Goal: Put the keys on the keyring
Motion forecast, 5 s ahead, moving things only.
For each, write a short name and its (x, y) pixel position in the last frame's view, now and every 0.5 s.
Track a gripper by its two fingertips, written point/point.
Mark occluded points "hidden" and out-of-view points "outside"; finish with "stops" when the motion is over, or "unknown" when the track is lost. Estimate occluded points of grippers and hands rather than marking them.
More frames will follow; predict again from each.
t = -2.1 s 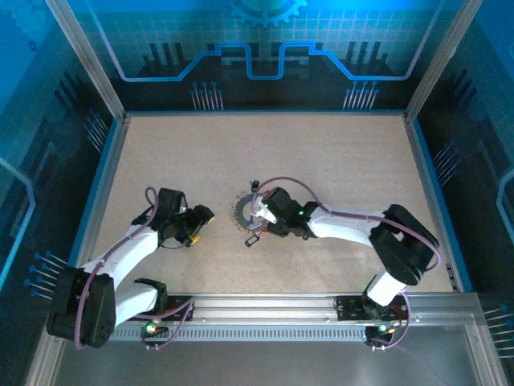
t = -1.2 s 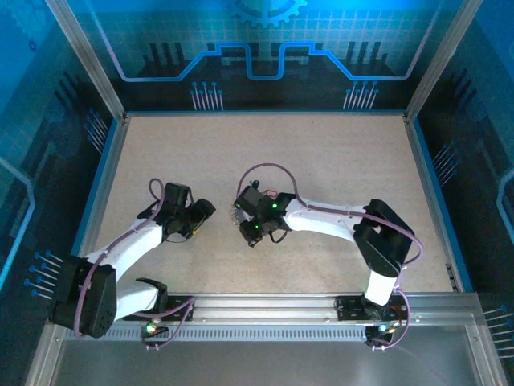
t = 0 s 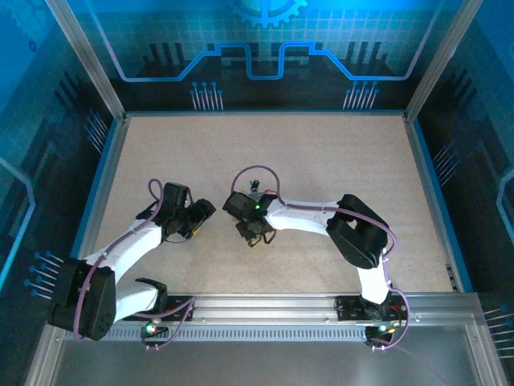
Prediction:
large metal keyring with tagged keys: (255, 211) (255, 211) (255, 211) (255, 211) (255, 210) (258, 213) (267, 227) (263, 239) (258, 240) (257, 245) (257, 247)
robot's left gripper: (199, 226)/(212, 212) (199, 226)/(212, 212) (199, 225)/(212, 211) (199, 225)/(212, 211) (199, 224)/(212, 210) (201, 191)/(217, 182) (224, 179)/(233, 187) (246, 207)/(248, 221) (250, 222)/(251, 232) (249, 217)/(250, 225) (249, 221)/(249, 230)
robot's right gripper: (251, 231)/(256, 228) (252, 230)/(255, 228) (251, 227)/(254, 225) (251, 227)/(253, 225) (251, 225)/(251, 225) (261, 203)/(261, 203) (271, 207)/(271, 207) (265, 217)/(265, 217) (258, 219)/(258, 219) (255, 224)/(255, 224) (254, 229)/(254, 228)

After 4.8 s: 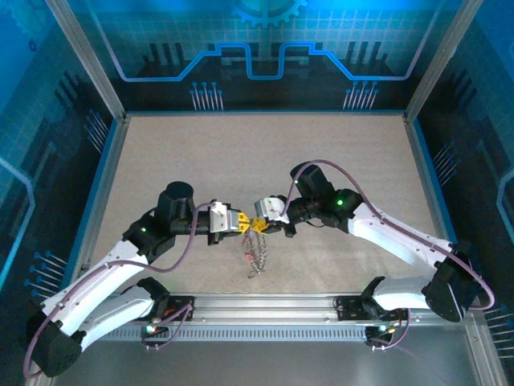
large metal keyring with tagged keys: (256, 248) (257, 247) (257, 246) (254, 245) (253, 237) stops
robot's right gripper: (254, 227)/(254, 227) (253, 229)/(253, 229) (253, 230)/(252, 229) (252, 228)/(252, 228) (251, 222)/(251, 222) (251, 223)/(251, 223) (251, 225)/(251, 225) (251, 226)/(250, 225) (250, 226)/(250, 226) (250, 226)/(250, 225) (251, 225)/(251, 216)

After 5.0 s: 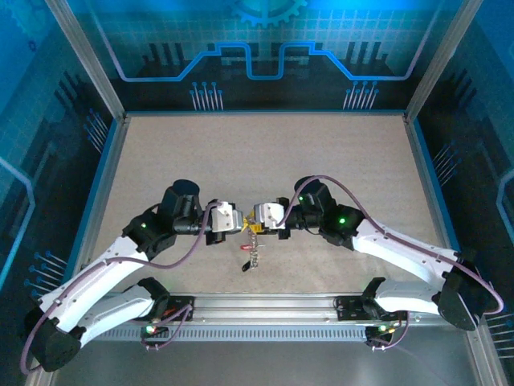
robot's left gripper: (246, 223)/(246, 223) (242, 223)/(242, 223) (243, 224)/(243, 224) (243, 223)/(243, 223) (243, 224)/(243, 224) (242, 225)/(242, 226) (242, 221)/(243, 223) (234, 203)/(247, 208) (226, 204)/(238, 199) (230, 224)/(243, 218) (237, 228)/(249, 223)
robot's right gripper: (251, 225)/(251, 216) (253, 220)/(253, 210) (248, 229)/(247, 220) (250, 230)/(249, 221) (248, 229)/(247, 223) (246, 230)/(246, 225) (246, 228)/(245, 222) (275, 184)/(281, 180) (262, 207)/(270, 206) (256, 219)/(262, 218) (253, 222)/(258, 222)

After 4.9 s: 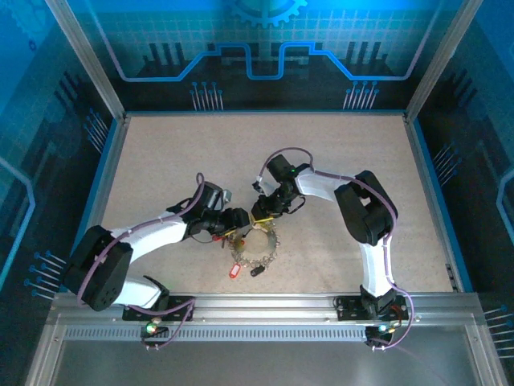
large metal keyring with tagged keys: (254, 243) (254, 243) (254, 244) (254, 244) (254, 244) (254, 244) (255, 243) (259, 244) (262, 249) (267, 252) (268, 253)
robot's left gripper: (236, 228)/(249, 223) (236, 229)/(247, 224) (236, 227)/(246, 223) (250, 225)/(262, 226) (251, 221)/(258, 222) (251, 225)/(258, 226) (255, 224)/(257, 225) (260, 223)/(260, 223) (265, 227)/(265, 227) (264, 232)/(264, 232) (263, 240)/(263, 240)
robot's right gripper: (254, 221)/(259, 220) (254, 227)/(260, 226) (256, 230)/(262, 227) (273, 201)/(279, 197) (277, 199)/(284, 196) (280, 199)/(287, 195) (281, 199)/(287, 196) (282, 199)/(289, 195) (284, 195)/(291, 188) (278, 222)/(279, 210) (273, 245)/(273, 228)

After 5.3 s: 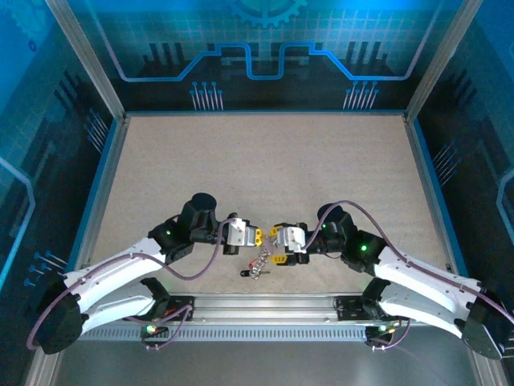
large metal keyring with tagged keys: (265, 254) (267, 251) (271, 253) (270, 253) (269, 252) (270, 247) (271, 238) (270, 240) (269, 235) stops
robot's left gripper: (264, 238)/(264, 238) (265, 234)/(265, 235) (265, 235)/(265, 235) (266, 236)/(266, 237) (266, 237)/(266, 237) (259, 234)/(259, 235) (260, 240)/(260, 240) (255, 216)/(262, 237) (261, 221)/(268, 238) (266, 225)/(270, 236) (268, 229)/(270, 234)
robot's right gripper: (270, 256)/(269, 236) (278, 240)/(280, 223) (277, 242)/(277, 228) (272, 239)/(272, 230) (268, 238)/(268, 236) (270, 233)/(270, 232) (271, 221)/(271, 221) (271, 225)/(271, 224) (269, 220)/(269, 220) stops

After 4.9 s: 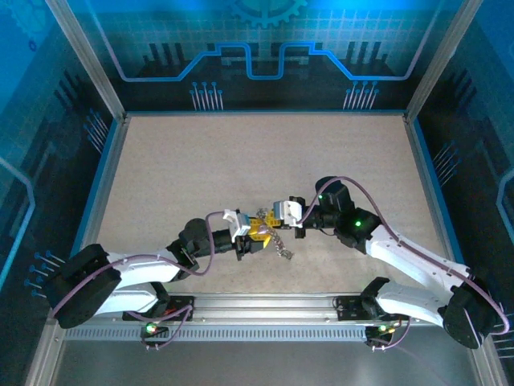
large metal keyring with tagged keys: (273, 235) (271, 237) (267, 238) (262, 238) (261, 231) (268, 215) (275, 199) (268, 203) (261, 208) (254, 212) (254, 212)
robot's left gripper: (268, 227)/(271, 235) (263, 232)/(263, 233) (261, 227)/(261, 228) (252, 225)/(252, 225) (254, 194)/(254, 194) (268, 173)/(267, 173) (273, 169)/(272, 170) (269, 176)/(269, 176) (245, 185)/(245, 186) (232, 194)/(232, 195) (226, 179)/(230, 205)
robot's right gripper: (266, 220)/(266, 219) (268, 223)/(268, 223) (268, 224)/(268, 224) (273, 226)/(275, 210) (299, 204)/(321, 182) (325, 199)/(354, 189) (327, 201)/(357, 191) (328, 201)/(357, 192) (326, 203)/(355, 193) stops

